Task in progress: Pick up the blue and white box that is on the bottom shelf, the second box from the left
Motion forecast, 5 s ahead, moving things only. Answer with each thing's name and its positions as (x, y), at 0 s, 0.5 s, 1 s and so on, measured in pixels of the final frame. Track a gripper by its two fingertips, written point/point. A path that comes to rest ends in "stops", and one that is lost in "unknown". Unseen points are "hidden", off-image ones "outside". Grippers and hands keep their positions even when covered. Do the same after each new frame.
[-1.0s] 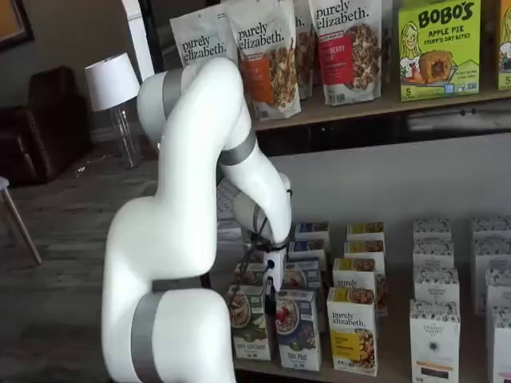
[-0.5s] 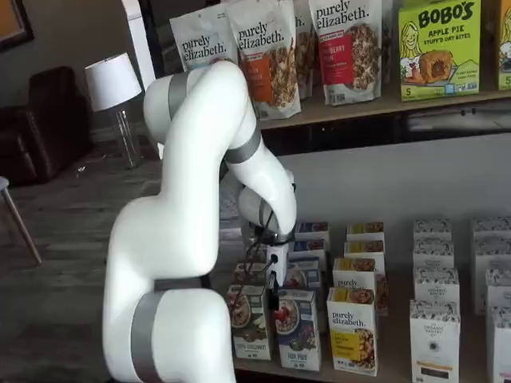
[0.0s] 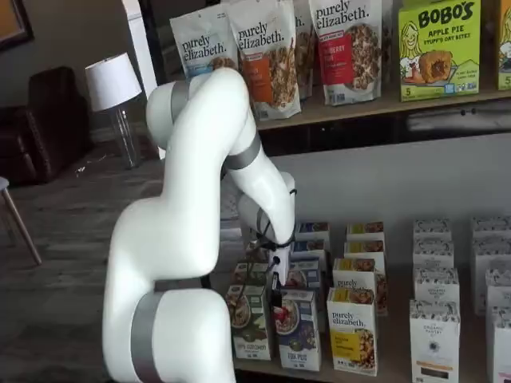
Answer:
gripper: (277, 303)/(283, 277) (281, 306)/(286, 279) (285, 307)/(290, 280) (288, 309)/(293, 282) (289, 313)/(294, 287) (290, 316)/(295, 291) (291, 318)/(295, 293) (291, 319)/(295, 296) (291, 317)/(294, 299) stops

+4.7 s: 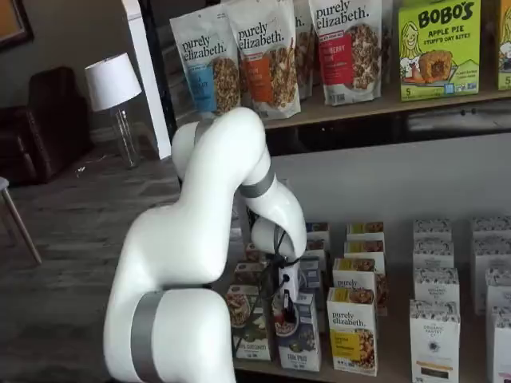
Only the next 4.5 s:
blue and white Flax Plus box: (298, 331) (295, 333) (292, 336) (289, 338) (282, 339) (276, 337) (271, 333) (261, 326) (255, 318) (254, 315)
gripper: (291, 317)/(294, 299) (291, 314)/(294, 301) (287, 317)/(290, 304) (281, 321)/(284, 308) (275, 323)/(278, 309) (267, 319)/(271, 304) (261, 314)/(265, 299) (253, 307)/(257, 292) (246, 300)/(251, 284) (245, 298)/(250, 282)

